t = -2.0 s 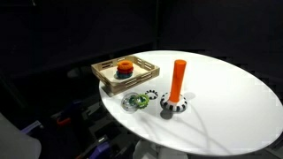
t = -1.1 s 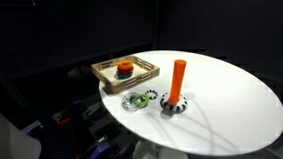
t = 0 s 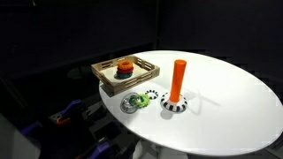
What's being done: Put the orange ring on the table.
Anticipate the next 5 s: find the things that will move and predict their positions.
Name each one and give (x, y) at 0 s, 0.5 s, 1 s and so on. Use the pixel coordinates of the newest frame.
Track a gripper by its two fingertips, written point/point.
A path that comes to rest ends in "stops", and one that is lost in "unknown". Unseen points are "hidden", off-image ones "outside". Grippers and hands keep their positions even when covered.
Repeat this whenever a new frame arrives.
robot gripper: outside outside outside (119, 14)/(137, 15) (118, 30)/(134, 32) (117, 36)/(133, 39) (118, 41)/(133, 44) (118, 48)/(133, 51) (118, 55)/(133, 58) (118, 61)/(132, 63) (118, 63)/(132, 65)

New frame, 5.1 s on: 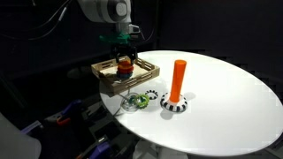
orange ring: (125, 65) (125, 65) (127, 63) (114, 62) stops
robot gripper: (118, 64)/(132, 66) (118, 64)/(132, 66) (121, 63)/(131, 65) (127, 57)/(133, 59) (129, 53)/(138, 56) (121, 50)/(133, 54) (115, 49)/(128, 54) (110, 49)/(124, 55) (107, 53)/(119, 58) (105, 57)/(116, 63) (108, 60)/(114, 64)

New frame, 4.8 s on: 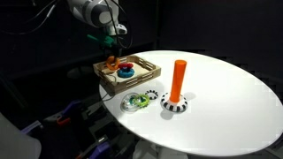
orange ring: (113, 63) (114, 62) (116, 58) (123, 52) (133, 51) (138, 59) (142, 70) (145, 78) (145, 83) (145, 89) (145, 91)
robot gripper: (106, 60)/(115, 65) (110, 60)/(114, 63) (113, 56)/(116, 58) (120, 49)/(122, 51) (130, 47)/(133, 49) (134, 56)/(137, 57) (137, 66)/(140, 68) (139, 75)/(142, 77) (140, 80)/(143, 81) (139, 85)/(143, 87) (133, 80)/(145, 85)

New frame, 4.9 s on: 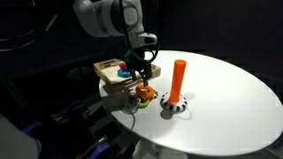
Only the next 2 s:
robot gripper: (134, 81)/(146, 86) (127, 72)/(140, 78) (121, 59)/(134, 66) (116, 45)/(130, 52) (114, 33)/(129, 39)

